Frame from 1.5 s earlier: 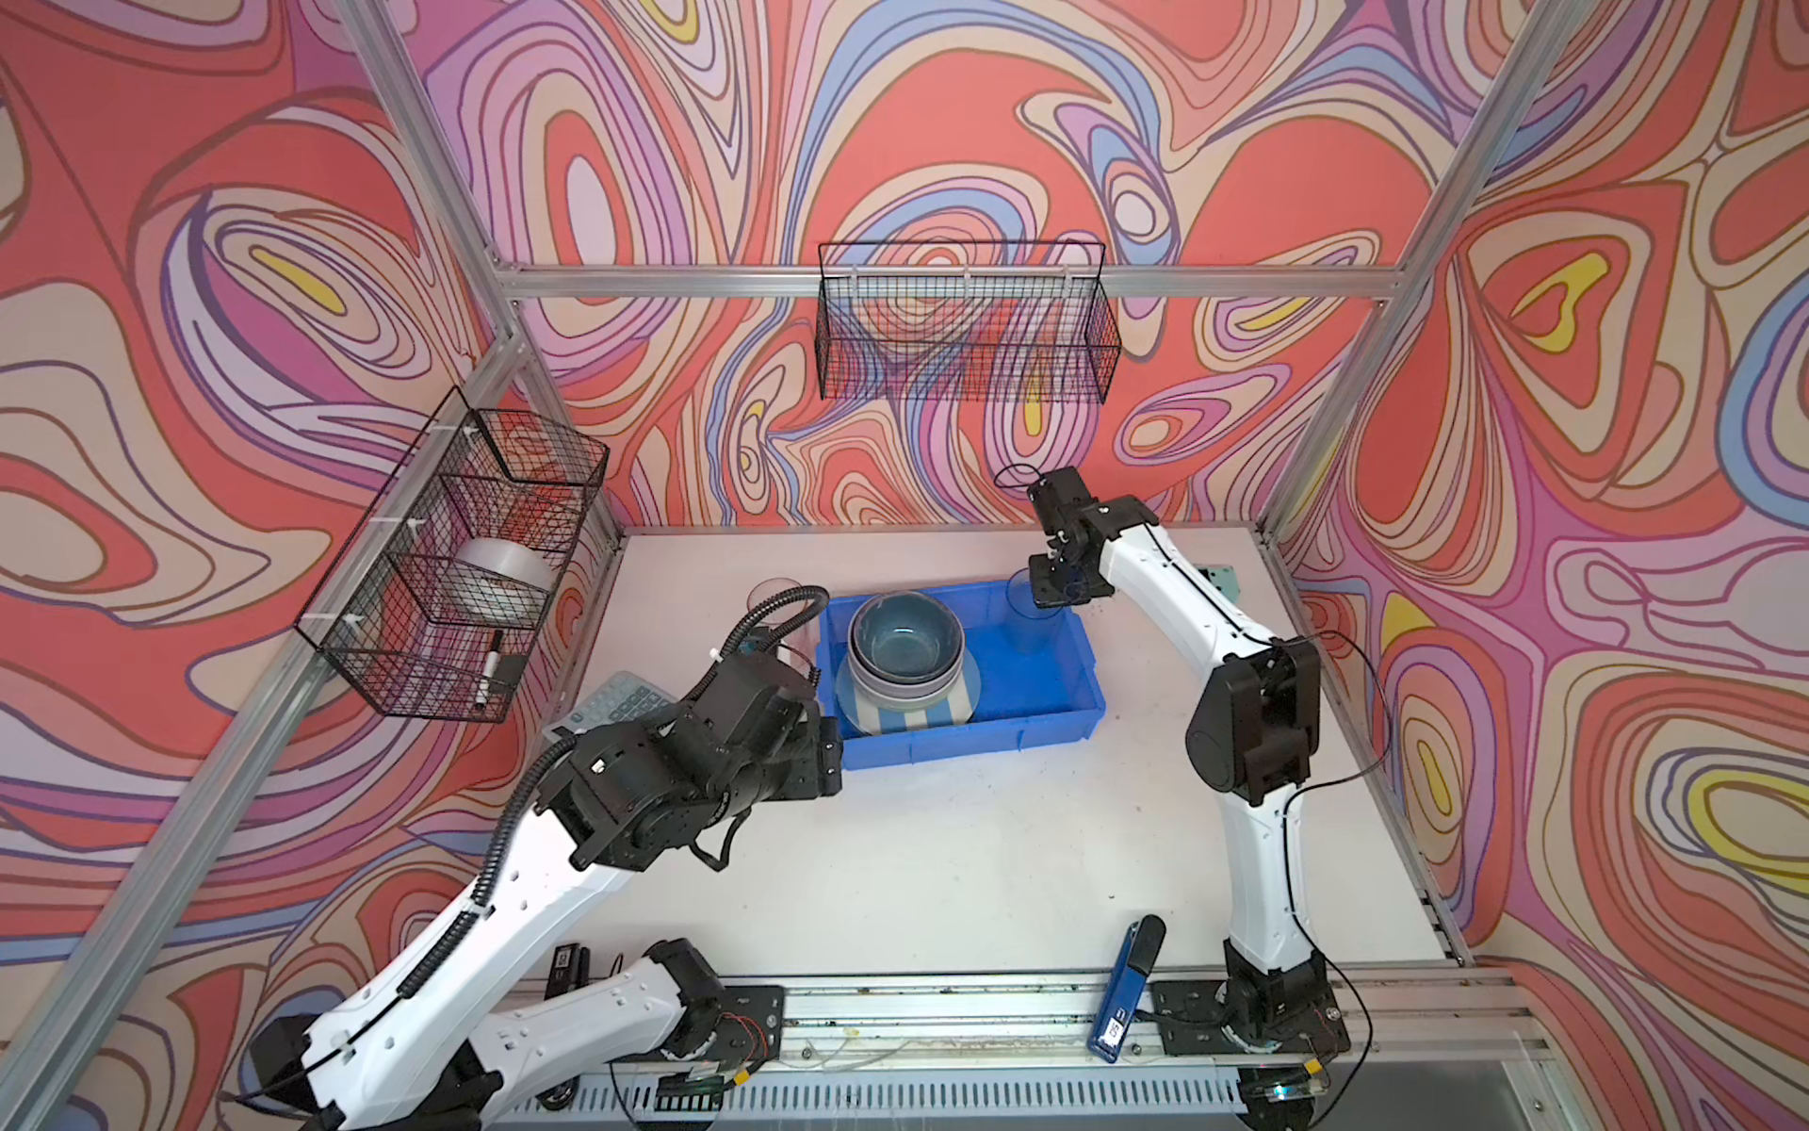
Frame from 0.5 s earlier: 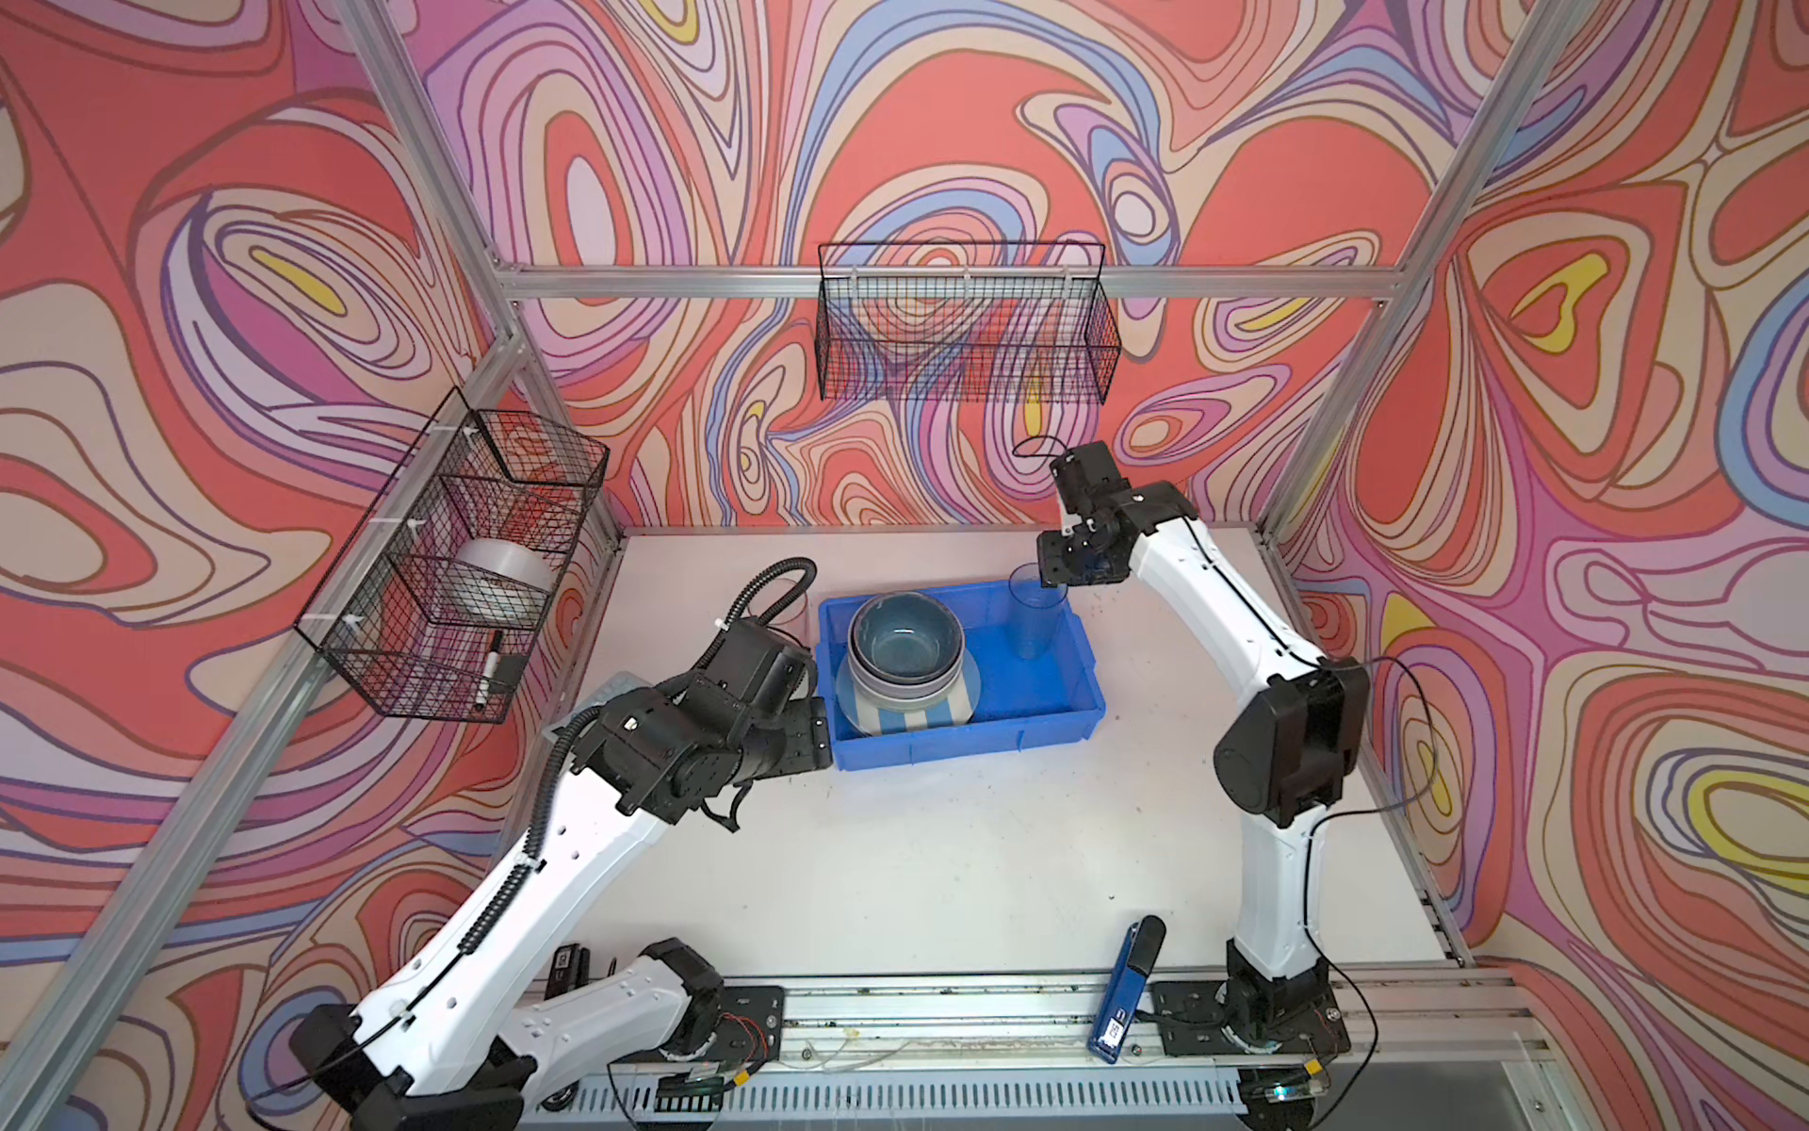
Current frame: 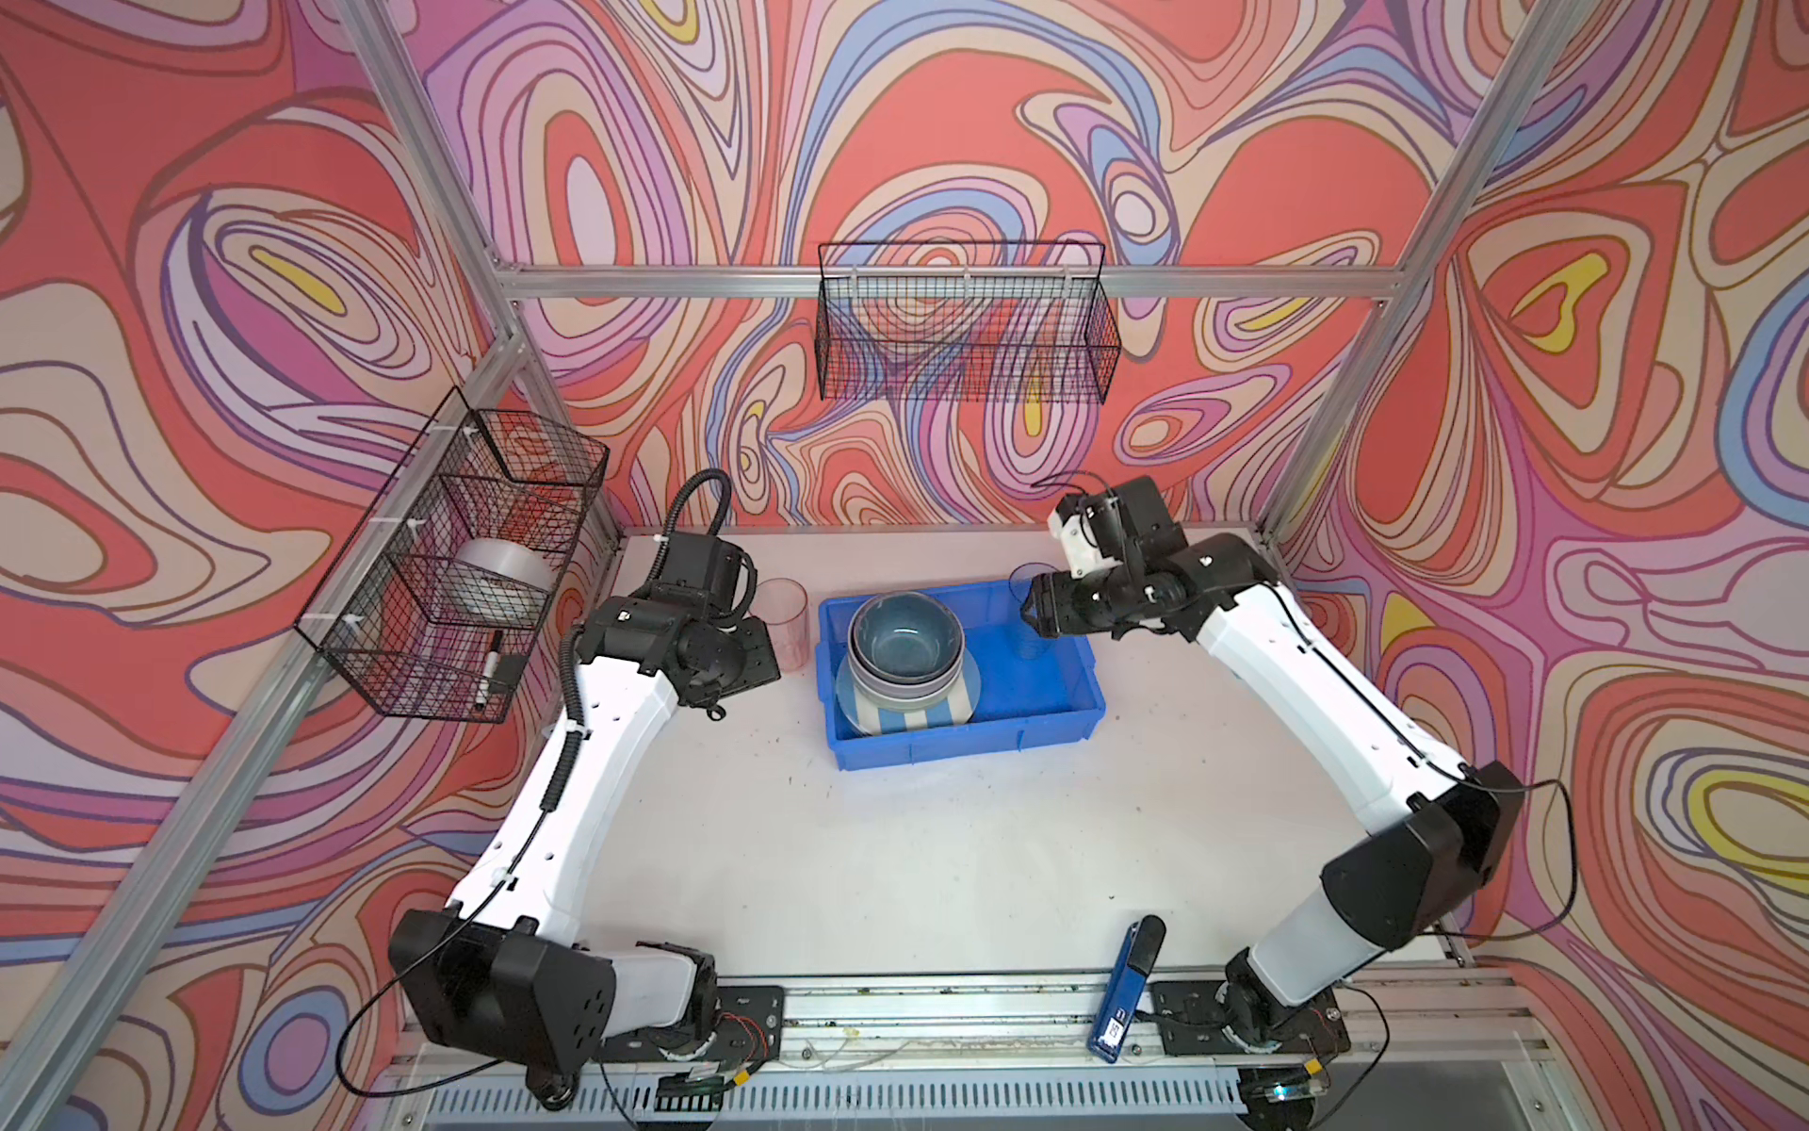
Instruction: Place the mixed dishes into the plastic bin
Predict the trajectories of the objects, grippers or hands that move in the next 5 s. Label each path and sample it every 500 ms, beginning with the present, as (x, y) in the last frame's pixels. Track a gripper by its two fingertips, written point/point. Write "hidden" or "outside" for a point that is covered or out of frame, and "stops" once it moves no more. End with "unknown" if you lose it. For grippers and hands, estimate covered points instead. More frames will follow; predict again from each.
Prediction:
translucent pink cup: (780, 622) (781, 624) (782, 626) (783, 628) (772, 628) (774, 608) (887, 664) (910, 681) (913, 684) (919, 687) (936, 715)
robot's left gripper: (727, 678)/(770, 663) (732, 619)/(762, 609) (742, 609)/(766, 603) (752, 624)/(756, 623) (737, 625)/(741, 624) (735, 616)/(739, 615) (839, 654)/(843, 654) (864, 654)/(868, 655) (869, 654)/(873, 654) (879, 667)/(884, 667) (897, 699)/(901, 700)
robot's right gripper: (1024, 613)/(1067, 610) (1002, 671)/(1040, 665) (1033, 685)/(1071, 679) (1033, 685)/(1070, 680) (1024, 684)/(1057, 680) (975, 657)/(1007, 651) (930, 662)/(964, 649) (909, 674)/(943, 662) (916, 654)/(945, 648) (931, 663)/(948, 659) (950, 689)/(962, 686)

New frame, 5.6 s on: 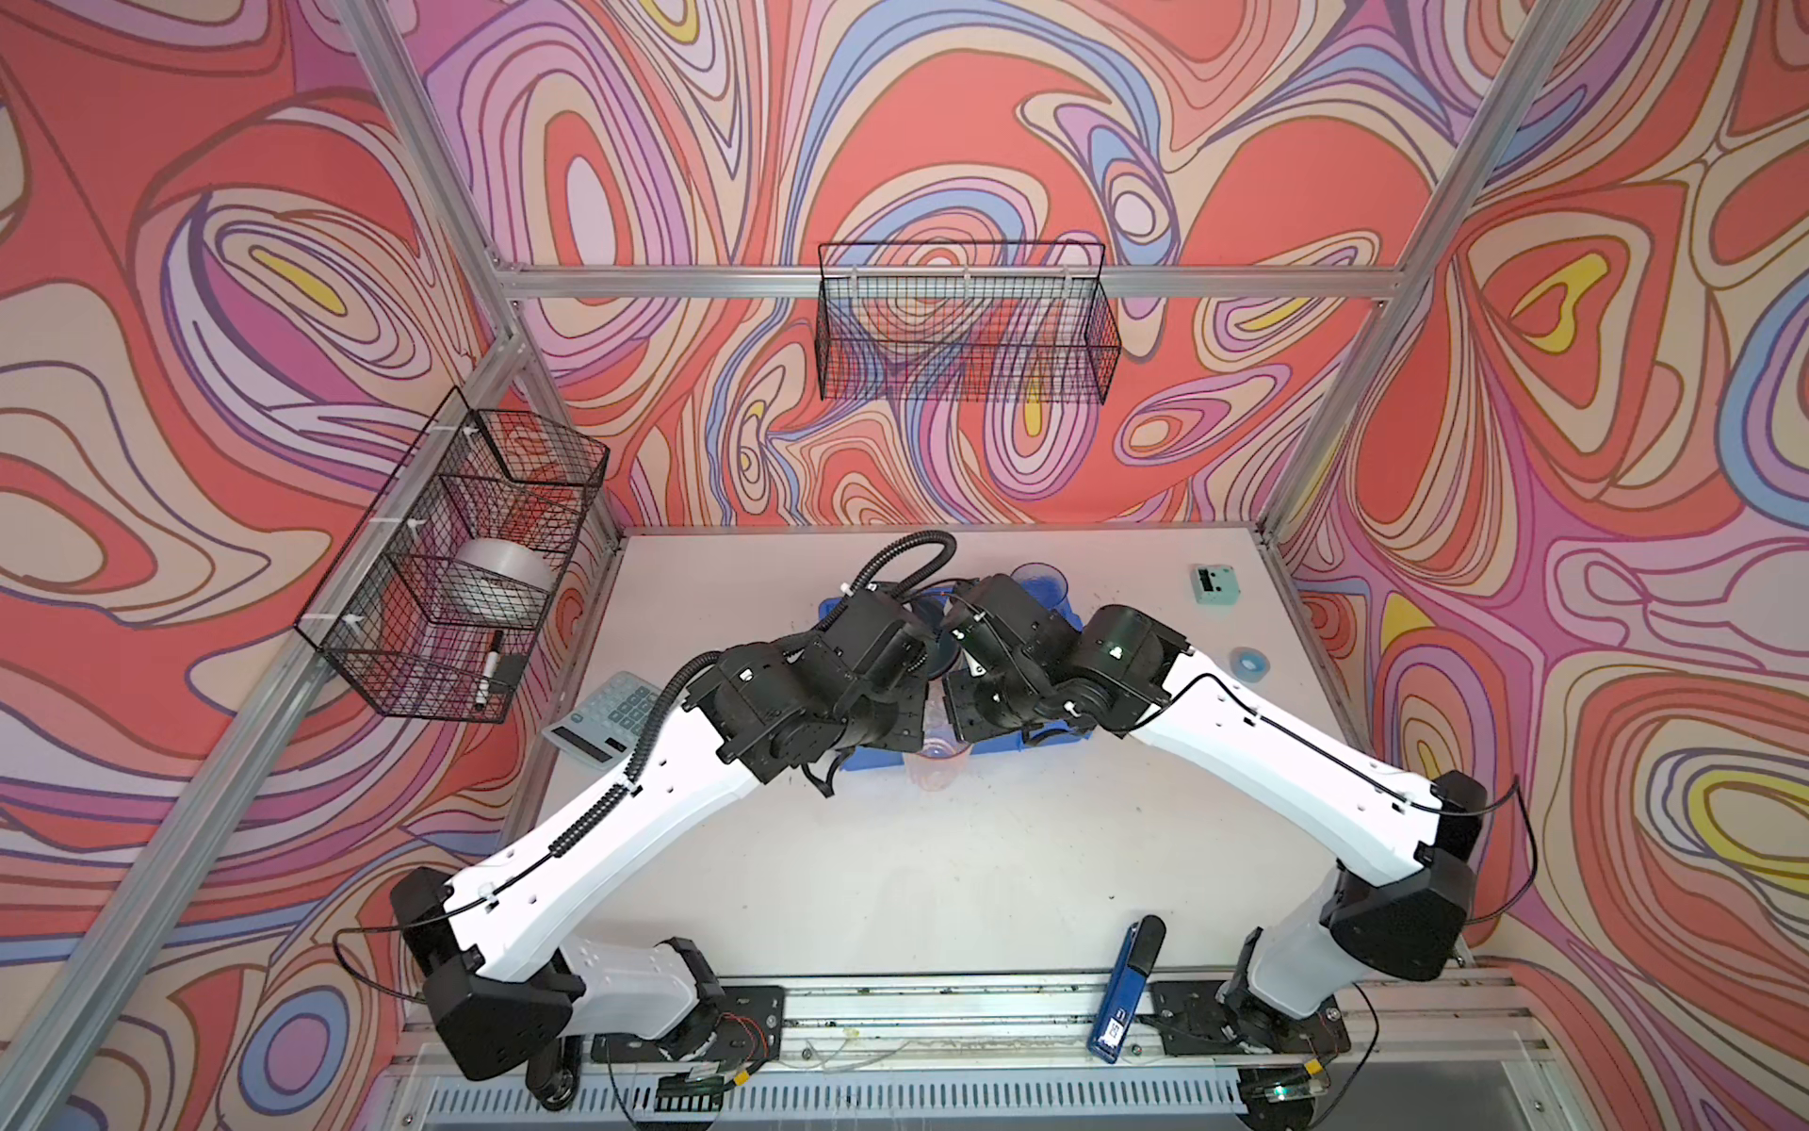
translucent pink cup: (939, 744) (925, 737) (970, 696) (1053, 643) (1059, 660) (1061, 671) stops
robot's left gripper: (906, 707)/(912, 708) (907, 701)/(932, 702) (853, 726)/(896, 724) (808, 749)/(860, 745) (779, 762)/(835, 757) (772, 764)/(829, 759) (759, 765)/(819, 760) (749, 763)/(819, 759) (694, 700)/(781, 688) (692, 691)/(768, 682) (688, 690)/(758, 681)
robot's right gripper: (954, 708)/(964, 706) (963, 715)/(968, 714) (1013, 682)/(1018, 682) (1094, 629)/(1098, 628) (1092, 647)/(1096, 646) (1093, 665)/(1096, 664) (1088, 675)/(1099, 673) (1084, 672)/(1113, 667) (1085, 615)/(1160, 613) (1142, 607)/(1217, 617) (1169, 665)/(1238, 680)

